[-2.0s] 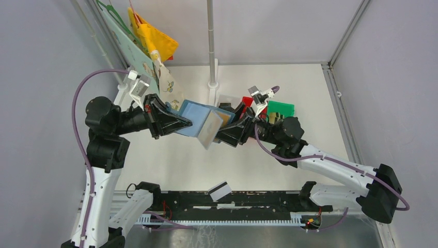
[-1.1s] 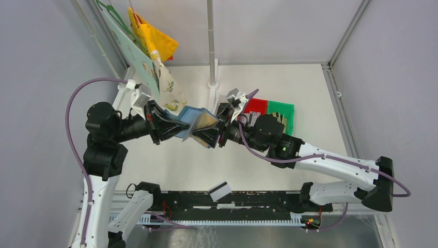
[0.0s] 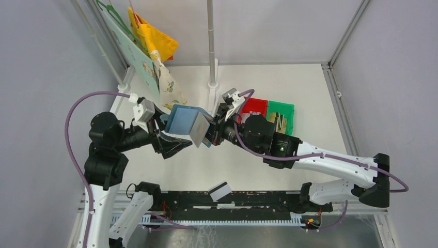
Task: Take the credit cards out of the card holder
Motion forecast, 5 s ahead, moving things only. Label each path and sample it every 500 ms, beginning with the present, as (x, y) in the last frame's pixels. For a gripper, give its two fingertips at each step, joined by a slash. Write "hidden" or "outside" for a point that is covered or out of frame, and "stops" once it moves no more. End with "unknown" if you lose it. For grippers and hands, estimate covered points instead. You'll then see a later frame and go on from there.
blue card holder: (190, 125) (185, 121) (185, 121) (188, 120) (192, 123) (195, 126) (196, 126) (196, 126) (196, 128) (196, 128) (196, 134)
gold credit card: (200, 129) hidden hidden hidden (203, 126) (205, 127) (199, 125) (190, 123) (188, 124) (188, 124) (190, 130)
robot's left gripper: (186, 122)/(192, 139) (182, 123)/(192, 141) (183, 123)/(191, 140) (183, 122)/(190, 136) (184, 125)/(190, 137) (187, 130)/(190, 140) (186, 128)/(189, 134) (183, 120)/(185, 124) (189, 127)/(190, 129) (188, 127)/(189, 128) (190, 135)/(190, 135)
robot's right gripper: (195, 124)/(196, 124) (193, 121)/(194, 121) (193, 121)/(194, 120) (195, 120)/(196, 119) (197, 123)/(198, 122) (198, 125)/(199, 125) (198, 125)/(198, 125) (199, 127)/(200, 126) (194, 131)/(195, 130) (220, 127)/(232, 115) (203, 134)/(210, 116)

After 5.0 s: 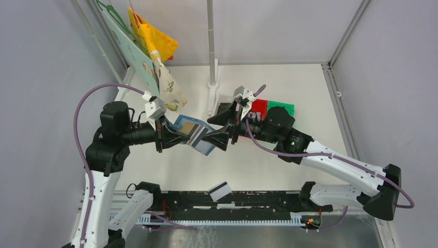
blue card holder: (196, 134) (199, 140) (197, 139) (195, 129) (196, 125) (197, 126) (197, 129) (197, 130) (196, 125) stops
gold credit card: (190, 131) (190, 140) (191, 137) (189, 128) (191, 126) (192, 127) (194, 130) (205, 130) (246, 114) (273, 123) (274, 123)
silver credit card: (203, 140) (207, 145) (207, 144) (205, 133) (207, 128) (208, 128) (208, 132) (209, 134) (207, 128) stops
robot's left gripper: (190, 135)/(190, 136) (191, 131)/(193, 138) (192, 131)/(192, 132) (190, 119)/(191, 120) (193, 120)/(193, 121) (193, 120)/(194, 121) (194, 122)/(194, 123) (194, 123)/(194, 124) (191, 118)/(191, 118) stops
robot's right gripper: (202, 136)/(207, 120) (206, 136)/(206, 136) (208, 138)/(210, 128) (218, 126)/(219, 117) (206, 136)/(206, 130) (201, 134)/(200, 130) (197, 131)/(197, 131) (206, 133)/(206, 133) (252, 114)/(252, 114) (276, 125)/(276, 125) (280, 122)/(280, 122)

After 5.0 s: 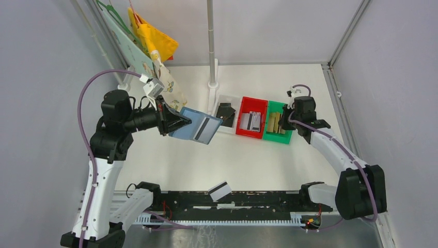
blue card holder: (196, 125) (196, 128) (199, 121) (201, 114) (199, 118) (191, 130) (187, 152) (178, 151) (188, 138) (187, 140) (192, 137)
silver credit card: (205, 129) (207, 132) (209, 124) (212, 117) (210, 120) (201, 127) (195, 146) (186, 144) (191, 130) stops
robot's left gripper: (191, 119)/(191, 120) (191, 121)/(191, 122) (191, 113)/(191, 113) (191, 107)/(191, 108) (190, 108)/(192, 113) (181, 110)/(190, 130) (189, 134)/(190, 149) (191, 144)/(191, 144) (194, 124)/(194, 124) (191, 120)/(193, 129) (192, 142)/(192, 145)
robot's right gripper: (280, 122)/(280, 122) (275, 120)/(282, 120) (252, 110)/(262, 104) (221, 135)/(220, 122) (212, 125)/(212, 125) (207, 132)/(207, 132) (197, 150)/(197, 150) (195, 154)/(196, 143) (199, 147)/(200, 136) (195, 140)/(195, 140) (204, 149)/(204, 149)

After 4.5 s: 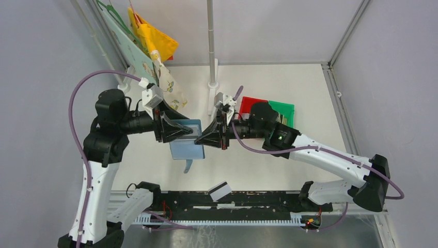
blue card holder: (187, 140) (192, 137) (198, 134) (202, 132) (202, 128) (203, 124) (203, 122) (204, 123) stops
silver credit card: (187, 132) (190, 131) (193, 130) (195, 128) (197, 125) (199, 122) (201, 121) (201, 122) (202, 123) (203, 124) (205, 124)
robot's left gripper: (191, 120)/(193, 129) (192, 142)/(192, 145) (193, 145)/(193, 145) (196, 123)/(196, 123) (199, 119)/(199, 119) (200, 116)/(200, 116) (200, 118)/(200, 119) (202, 124)/(202, 124) (201, 120)/(201, 120) stops
robot's right gripper: (195, 140)/(195, 140) (203, 149)/(203, 149) (203, 147)/(203, 142) (217, 126)/(222, 114) (206, 138)/(208, 130) (202, 134)/(203, 129) (203, 132)/(203, 132) (211, 134)/(211, 134) (207, 131)/(206, 129) (211, 130)/(211, 130) (212, 130)/(212, 129)

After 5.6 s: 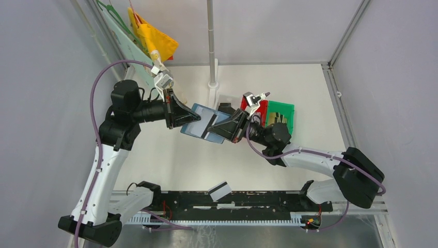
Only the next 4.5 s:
blue card holder: (205, 123) (201, 124) (194, 138) (187, 151) (189, 158) (191, 156) (192, 153) stops
silver credit card: (205, 123) (236, 116) (243, 117) (249, 122) stops
robot's left gripper: (200, 116)/(200, 117) (196, 118)/(196, 118) (186, 138)/(186, 138) (185, 139)/(185, 139) (191, 152)/(193, 157) (196, 154)/(199, 163) (170, 104)/(184, 117) (155, 128)/(170, 131) (153, 120)/(169, 121) (156, 117)/(172, 118)
robot's right gripper: (208, 127)/(208, 127) (240, 119)/(240, 119) (253, 114)/(253, 114) (250, 119)/(254, 118) (254, 110)/(263, 109) (258, 113)/(274, 111) (289, 122)/(310, 126) (313, 130)/(331, 141) (309, 119)/(329, 127) (302, 119)/(323, 123)

